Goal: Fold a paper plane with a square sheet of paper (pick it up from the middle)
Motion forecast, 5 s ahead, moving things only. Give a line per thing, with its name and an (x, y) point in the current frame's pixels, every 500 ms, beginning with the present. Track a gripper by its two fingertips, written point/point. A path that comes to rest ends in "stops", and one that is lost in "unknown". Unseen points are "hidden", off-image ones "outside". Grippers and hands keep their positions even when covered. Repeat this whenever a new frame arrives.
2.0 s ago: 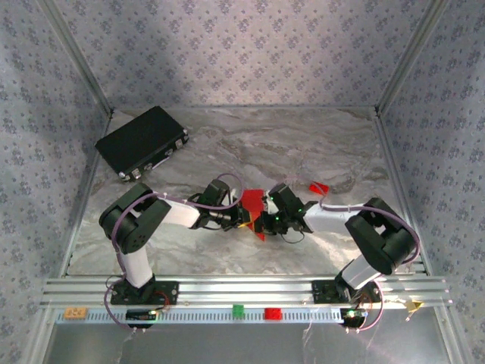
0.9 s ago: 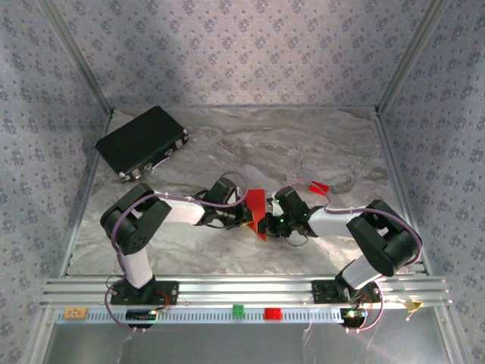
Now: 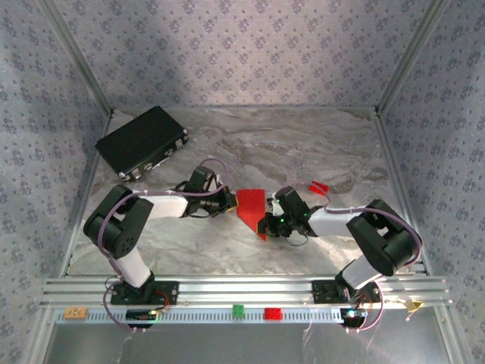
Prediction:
robot's left gripper: (238, 205)/(238, 205) (246, 215)/(246, 215) (246, 215)/(246, 215) (246, 215)/(246, 215) (246, 215)/(246, 215) (246, 215)/(246, 215) (246, 215)/(246, 215) (246, 215)/(246, 215) (247, 214)/(247, 214) (240, 215)/(248, 211) (232, 211)/(240, 205)
robot's right gripper: (258, 231)/(258, 231) (258, 230)/(258, 230) (249, 221)/(250, 221) (255, 229)/(255, 229) (259, 228)/(259, 228) (263, 210)/(264, 210) (255, 223)/(255, 223) (254, 232)/(254, 232) (267, 240)/(268, 240) (263, 218)/(272, 220) (261, 215)/(264, 216)

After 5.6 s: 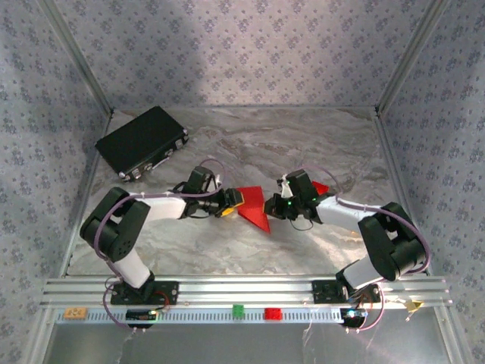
robot's left gripper: (234, 209)/(243, 202) (240, 207)/(247, 201) (246, 202)/(249, 198) (247, 200)/(250, 197) (247, 200)/(250, 197) (247, 200)/(250, 198) (247, 200)/(249, 198) (247, 200)/(250, 197) (243, 200)/(250, 193) (239, 199)/(247, 192) (239, 200)/(247, 193)
robot's right gripper: (264, 210)/(264, 210) (265, 212)/(266, 212) (269, 207)/(275, 210) (257, 222)/(268, 218) (255, 227)/(263, 219) (257, 225)/(263, 219) (260, 222)/(262, 220) (261, 221)/(262, 220) stops

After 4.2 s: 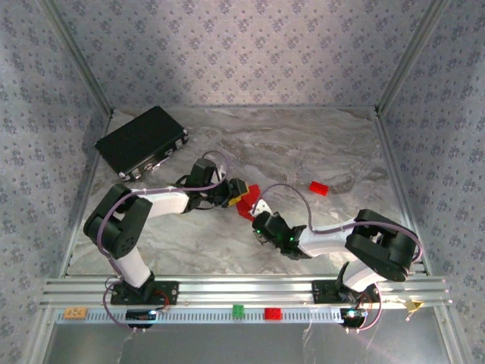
robot's left gripper: (241, 198)/(248, 191) (239, 199)/(247, 192) (239, 200)/(246, 193) (240, 198)/(245, 195) (244, 201)/(246, 200) (244, 203)/(246, 201) (241, 207)/(242, 207) (241, 207)/(242, 207) (241, 207)/(242, 207) (242, 205)/(243, 204) (251, 200)/(252, 199)

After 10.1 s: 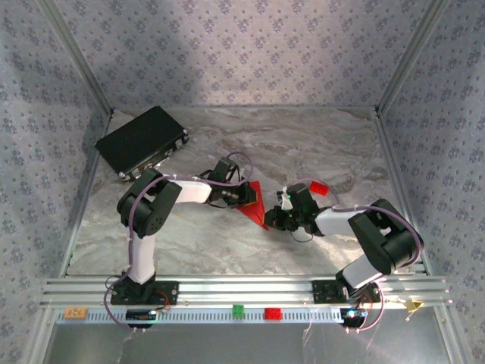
robot's right gripper: (263, 221)/(264, 221) (268, 212)/(271, 214) (255, 215)/(256, 215) (256, 218)/(256, 218) (259, 221)/(260, 221) (264, 225)/(264, 225) (271, 233)/(271, 233) (258, 213)/(258, 213) (256, 215)/(257, 215) (260, 217)/(260, 217) (260, 217)/(260, 217)

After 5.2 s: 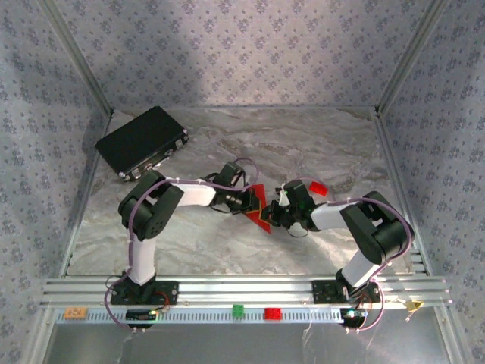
robot's left gripper: (259, 209)/(260, 209) (256, 202)/(256, 202) (249, 191)/(249, 191) (243, 186)/(243, 186) (243, 180)/(243, 180) (255, 199)/(256, 199) stops
robot's right gripper: (260, 217)/(261, 217) (261, 217)/(261, 217) (261, 217)/(262, 217) (261, 218)/(262, 218) (262, 219)/(262, 219) (263, 219)/(263, 220) (256, 209)/(256, 209) (261, 220)/(261, 220) (267, 227)/(267, 227) (273, 234)/(273, 234) (276, 232)/(276, 232)

